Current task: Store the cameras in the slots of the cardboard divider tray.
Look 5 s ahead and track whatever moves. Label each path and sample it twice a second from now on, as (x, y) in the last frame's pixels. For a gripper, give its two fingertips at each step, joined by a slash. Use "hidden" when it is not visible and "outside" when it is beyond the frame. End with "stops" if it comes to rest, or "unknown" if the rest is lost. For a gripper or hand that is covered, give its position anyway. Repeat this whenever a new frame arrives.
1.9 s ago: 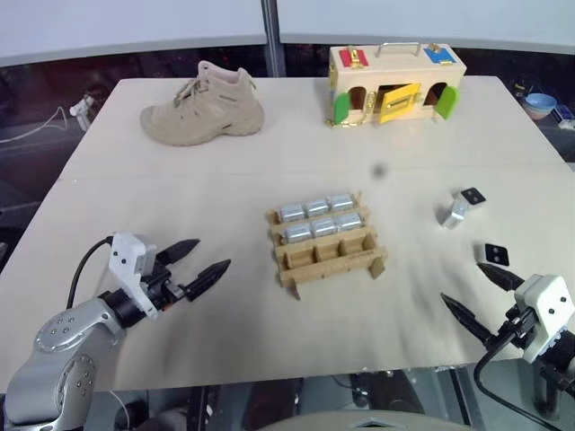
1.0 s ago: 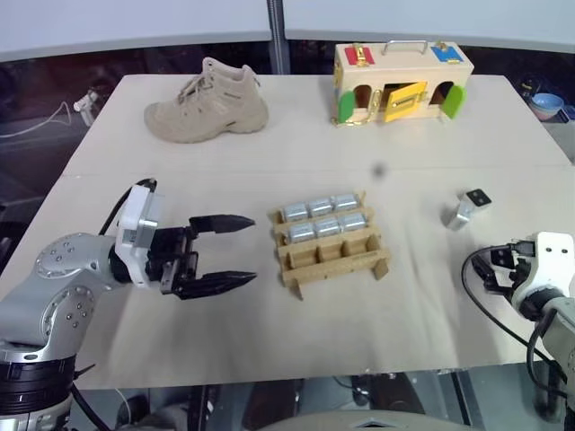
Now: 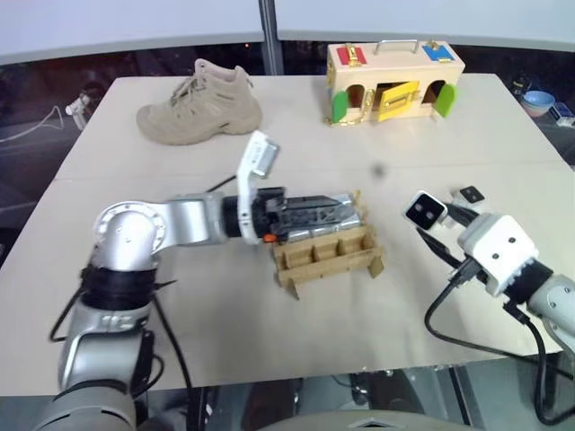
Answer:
small silver and black camera: (424, 211) (380, 203) (340, 209) (305, 244) (303, 253) stops
small silver and black camera: (457, 214) hidden (457, 214) (457, 214) (457, 214) (457, 214) (457, 214) (457, 214) (459, 209) (389, 216) (332, 233)
left gripper: (342, 203)/(355, 211) (371, 192)/(381, 198) (346, 196)/(353, 202) (312, 232)/(318, 244) (311, 242)/(317, 256) (313, 243)/(318, 258) (311, 197)/(318, 236) (296, 210)/(304, 255) (292, 201)/(300, 250) (261, 220)/(272, 266) (233, 243)/(247, 285)
right gripper: (416, 228)/(440, 203) (376, 222)/(392, 189) (386, 239)/(411, 194) (401, 256)/(417, 198) (416, 249)/(423, 186) (415, 248)/(422, 184) (422, 217)/(458, 182) (438, 201)/(476, 196) (448, 206)/(472, 201) (386, 223)/(394, 209) (330, 244)/(329, 224)

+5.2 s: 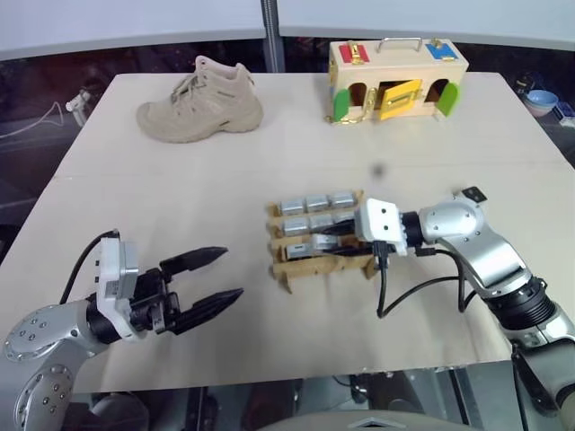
small silver and black camera: (472, 198) (472, 198) hidden hidden (472, 198) (472, 198) (464, 191) (410, 180) (351, 197) (342, 205) (352, 216)
left gripper: (227, 249)/(243, 290) (227, 249)/(244, 290) (236, 242)/(252, 283) (255, 226)/(270, 269) (291, 196)/(306, 241) (287, 201)/(305, 243) (287, 198)/(305, 238) (288, 189)/(308, 213) (303, 191)/(321, 198) (331, 199)/(345, 204) (349, 207)/(360, 215)
right gripper: (322, 251)/(320, 232) (326, 247)/(324, 227) (343, 226)/(350, 194) (377, 201)/(398, 163) (449, 195)/(486, 182) (452, 199)/(483, 189) (451, 194)/(473, 183) (398, 191)/(414, 166) (343, 213)/(348, 177) (350, 217)/(353, 178) (395, 216)/(399, 169)

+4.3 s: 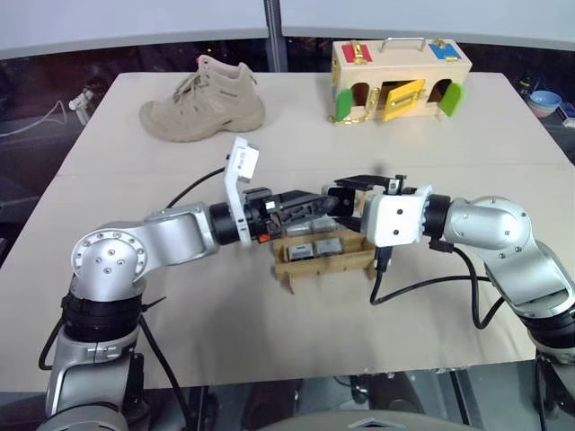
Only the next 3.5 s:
small silver and black camera: (339, 201) (348, 212) (357, 222) (358, 232) (355, 236) (354, 241) stops
left gripper: (323, 196)/(339, 200) (341, 204)/(354, 211) (359, 211)/(369, 221) (363, 220)/(369, 232) (359, 224)/(364, 238) (354, 216)/(362, 242) (351, 201)/(365, 241) (355, 222)/(362, 241)
right gripper: (332, 217)/(334, 181) (377, 216)/(381, 173) (423, 215)/(427, 164) (438, 224)/(440, 169) (436, 233)/(438, 179) (434, 242)/(436, 188) (430, 247)/(433, 192) (429, 249)/(434, 195)

